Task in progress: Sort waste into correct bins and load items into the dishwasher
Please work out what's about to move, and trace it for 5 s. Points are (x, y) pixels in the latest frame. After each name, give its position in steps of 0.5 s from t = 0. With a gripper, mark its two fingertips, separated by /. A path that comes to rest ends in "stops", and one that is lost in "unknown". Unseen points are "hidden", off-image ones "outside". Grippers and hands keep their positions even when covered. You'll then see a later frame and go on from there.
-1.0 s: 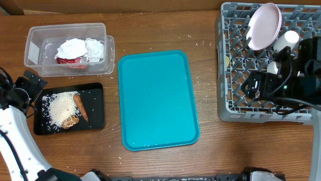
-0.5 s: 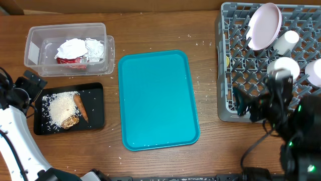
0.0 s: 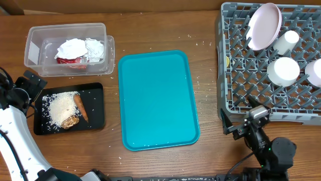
robot's left gripper: (25, 104)/(40, 80) (25, 104)/(40, 80) (25, 104)/(40, 80) (25, 104)/(40, 80) (23, 106)/(38, 82) (26, 103)/(44, 81) (92, 76)/(117, 78) (98, 94)/(124, 100) (101, 98)/(128, 105) (99, 104)/(126, 110) (93, 105)/(120, 108)
robot's right gripper: (219, 109)/(244, 98) (223, 106)/(249, 99) (234, 101)/(260, 101) stops

